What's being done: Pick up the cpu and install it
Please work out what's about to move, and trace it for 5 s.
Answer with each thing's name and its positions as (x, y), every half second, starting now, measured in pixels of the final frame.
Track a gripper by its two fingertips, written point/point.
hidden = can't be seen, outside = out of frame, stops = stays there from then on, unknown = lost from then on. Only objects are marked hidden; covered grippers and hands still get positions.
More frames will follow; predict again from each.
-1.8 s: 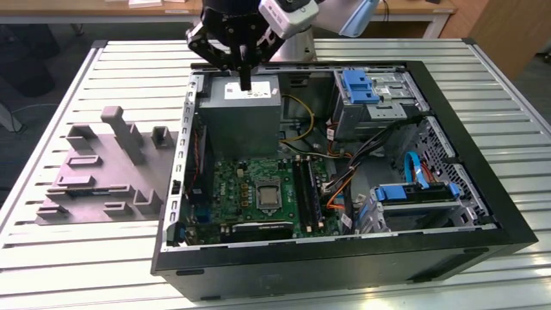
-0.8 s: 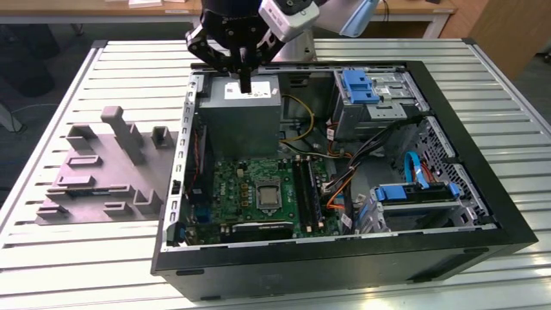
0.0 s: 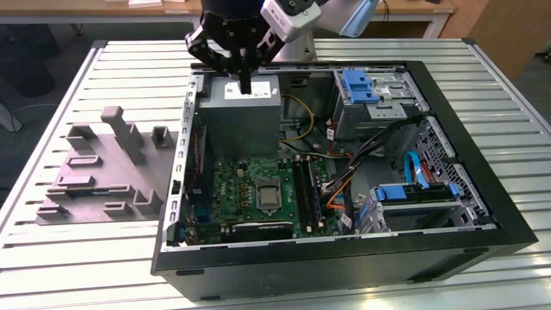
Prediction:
gripper: (246, 93)/(246, 93) (246, 94)/(245, 94) (246, 97)/(246, 97) (246, 100)/(246, 100) (246, 101)/(245, 101) (248, 102)/(247, 102) (255, 103)/(254, 103) (255, 105)/(255, 105) (255, 108)/(255, 108) stops

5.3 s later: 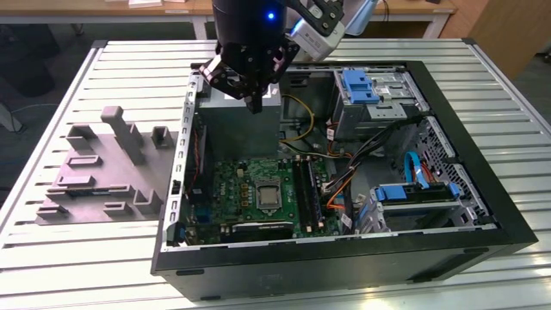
gripper: (256, 112)/(255, 112) (256, 112)/(255, 112) (256, 113)/(255, 113) (256, 115)/(255, 115) (258, 116)/(257, 117) (266, 118)/(266, 118) (269, 121)/(269, 121) (269, 124)/(268, 124) (269, 129)/(269, 129) (271, 132)/(270, 132) (275, 133)/(275, 134)

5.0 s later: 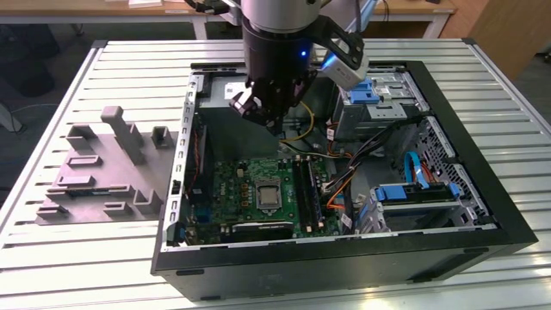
gripper: (275, 133)/(275, 134) (276, 134)/(275, 134) (276, 134)/(275, 134) (276, 136)/(276, 136) (276, 140)/(276, 140) (280, 143)/(279, 143) (284, 145)/(284, 146) (293, 147)/(292, 147) stops

